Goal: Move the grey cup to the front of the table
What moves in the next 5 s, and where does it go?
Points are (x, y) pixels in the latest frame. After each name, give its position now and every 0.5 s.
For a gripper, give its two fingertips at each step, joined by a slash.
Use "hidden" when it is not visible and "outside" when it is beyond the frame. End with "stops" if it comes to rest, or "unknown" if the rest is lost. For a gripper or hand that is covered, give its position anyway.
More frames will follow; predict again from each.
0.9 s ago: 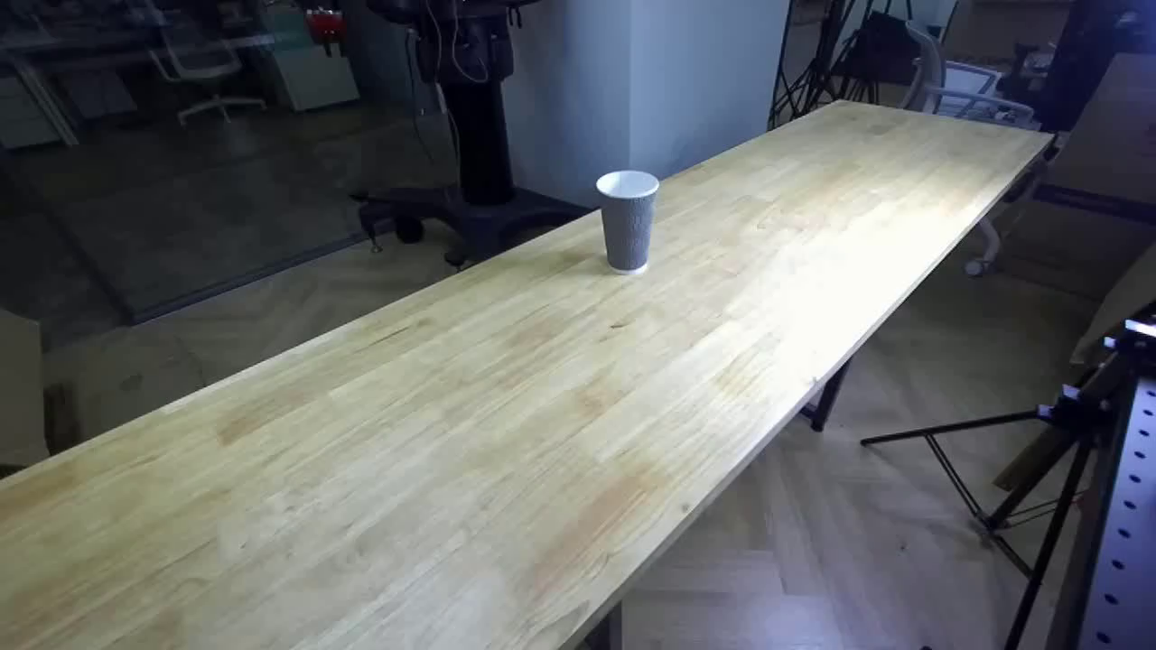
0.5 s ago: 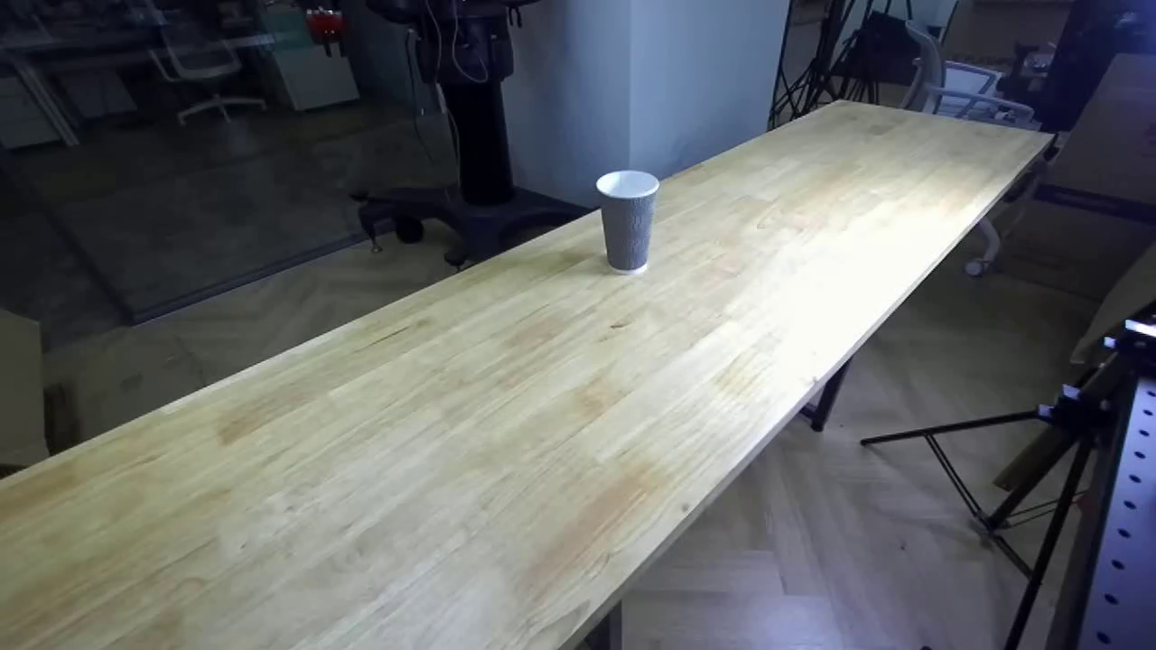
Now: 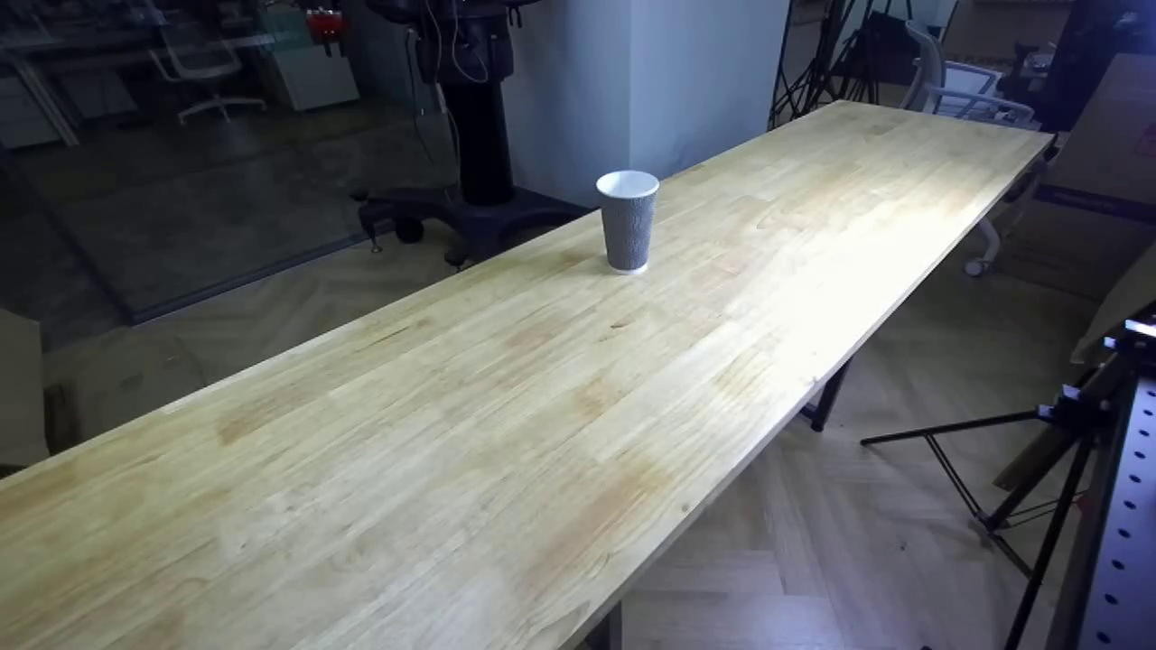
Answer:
gripper: outside (899, 5)/(850, 4) (769, 75)/(726, 94) (681, 109)/(642, 133) (677, 118)/(640, 142) (657, 154)/(626, 182) (634, 166)/(609, 195) (623, 172)/(598, 195) (630, 187)/(605, 209) (626, 205)/(611, 218) (620, 209)/(619, 211)

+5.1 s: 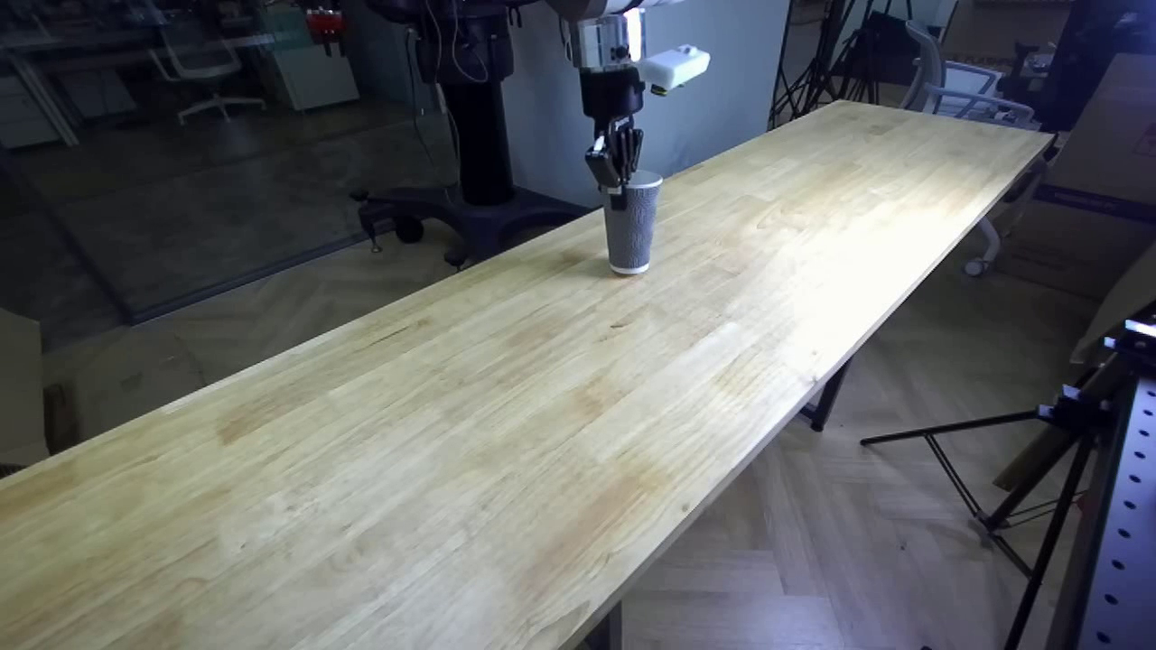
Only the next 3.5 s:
grey ribbed paper cup: (630, 222) (633, 225) (633, 237) (638, 258) (656, 274) (669, 290) (674, 300) (672, 300)
gripper: (622, 209)/(621, 210) (624, 210)/(623, 211) (624, 224)/(623, 225) (619, 259)/(618, 261) (637, 270)/(636, 272) (651, 283)/(650, 284) (660, 282)/(649, 292) (664, 256)/(631, 287)

